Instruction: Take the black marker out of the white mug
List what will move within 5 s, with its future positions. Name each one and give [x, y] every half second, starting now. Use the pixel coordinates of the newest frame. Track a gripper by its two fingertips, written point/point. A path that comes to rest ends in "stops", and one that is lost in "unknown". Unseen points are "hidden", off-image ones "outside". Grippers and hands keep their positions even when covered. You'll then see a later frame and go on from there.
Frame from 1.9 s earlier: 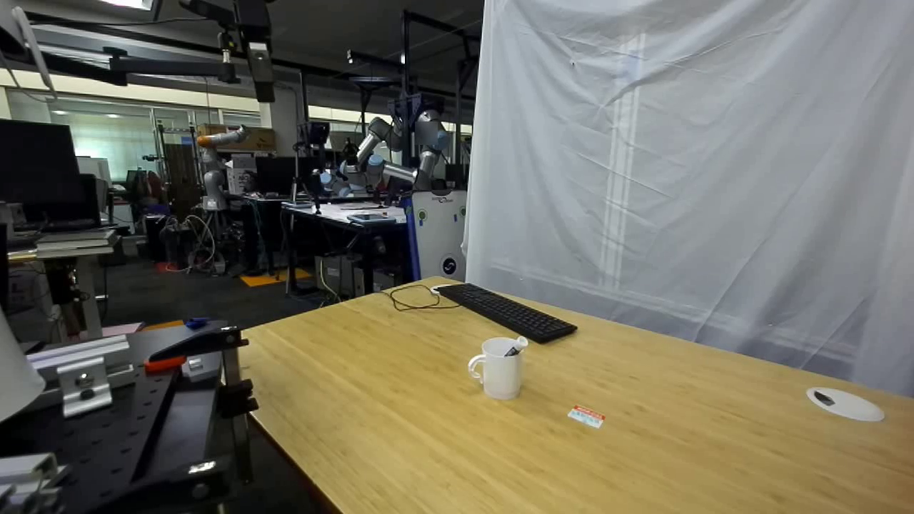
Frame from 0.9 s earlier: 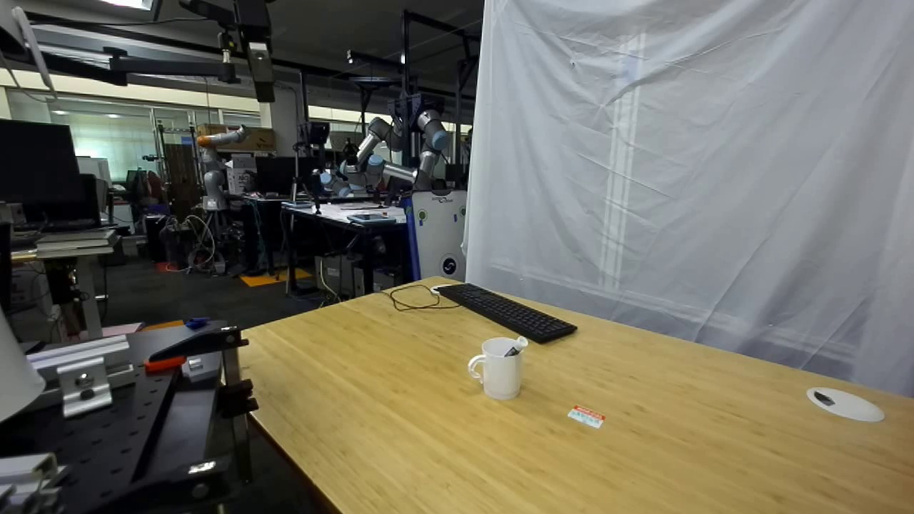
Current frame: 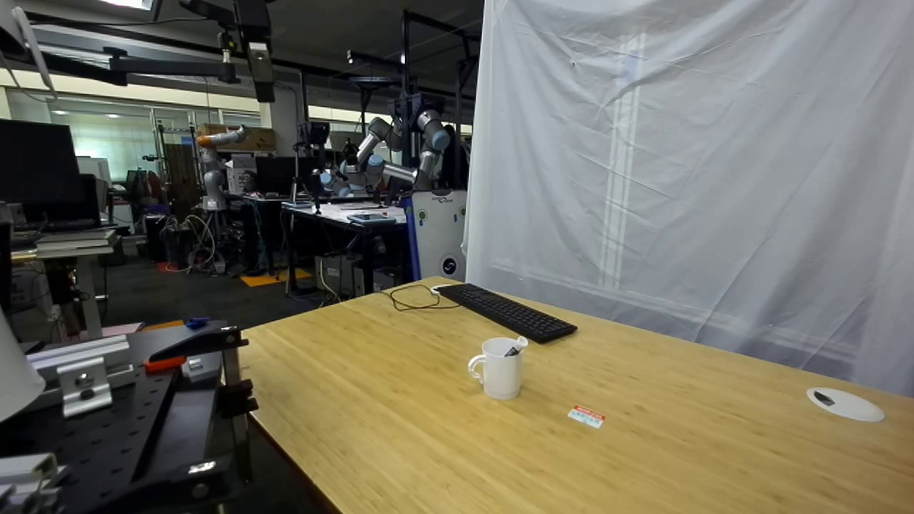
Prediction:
gripper: [270, 82]/[269, 99] [271, 83]/[269, 100] [310, 79]/[308, 95] [417, 99]/[416, 107] [490, 166]/[498, 172] [503, 190]/[524, 201] [491, 193]/[522, 205] [485, 229]/[517, 242] [507, 251]/[535, 261] [516, 257]/[544, 266] [517, 257]/[544, 266]

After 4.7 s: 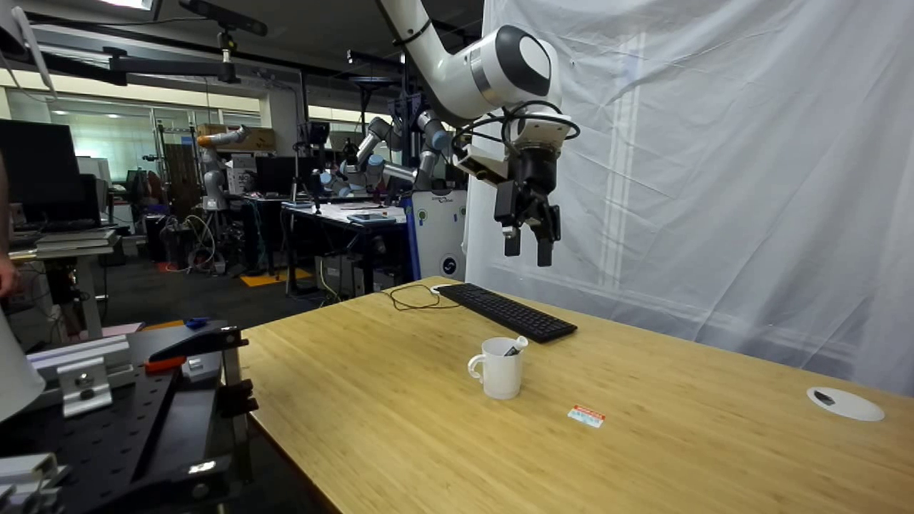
gripper: [516, 257]/[544, 266] [517, 257]/[544, 266] [517, 257]/[544, 266] [517, 257]/[544, 266] [509, 278]/[535, 286] [505, 309]/[531, 314] [509, 326]/[536, 329] [511, 334]/[539, 337] [504, 341]/[533, 344] [497, 351]/[526, 355] [501, 359]/[516, 361]

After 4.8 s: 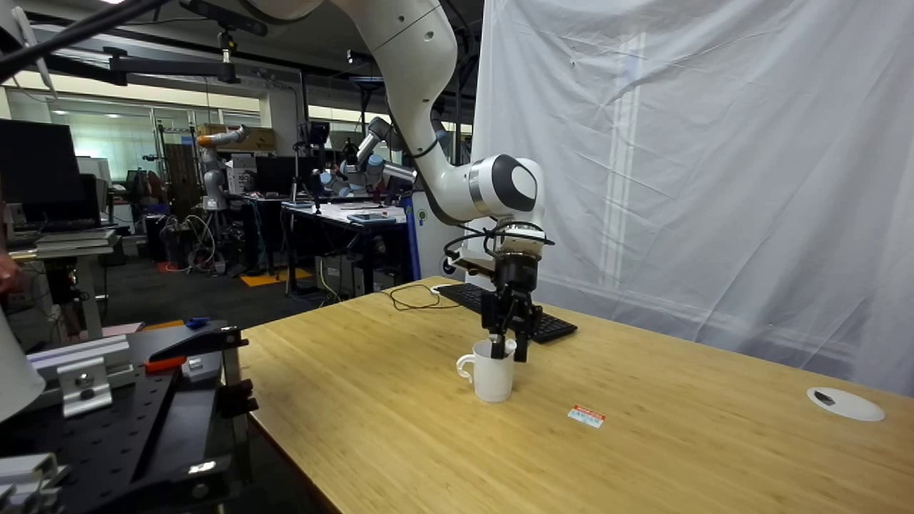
black and white marker: [494, 364] [487, 364] [485, 358] [483, 337] [479, 321] [487, 323] [504, 333] [521, 343] [567, 369] [592, 391] [580, 401]
gripper: [499, 358]/[520, 360] [505, 359]/[512, 360] [503, 356]/[510, 358] [503, 329]/[510, 330] [502, 314]/[507, 316] [515, 307]/[517, 308] [541, 316]/[539, 316] [551, 334]/[543, 334] [590, 359]/[580, 359] [627, 380]/[615, 379] [591, 388]/[579, 383]

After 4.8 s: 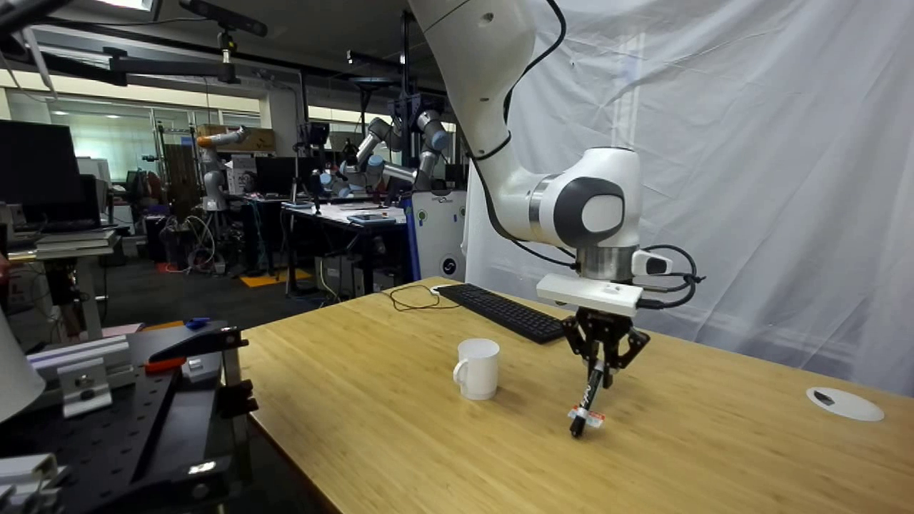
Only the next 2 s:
black and white marker: [587, 400] [569, 403] [551, 407] [551, 412] [558, 415]
gripper: [606, 385]/[594, 381] [585, 395]/[565, 385] [597, 400]/[552, 378] stops

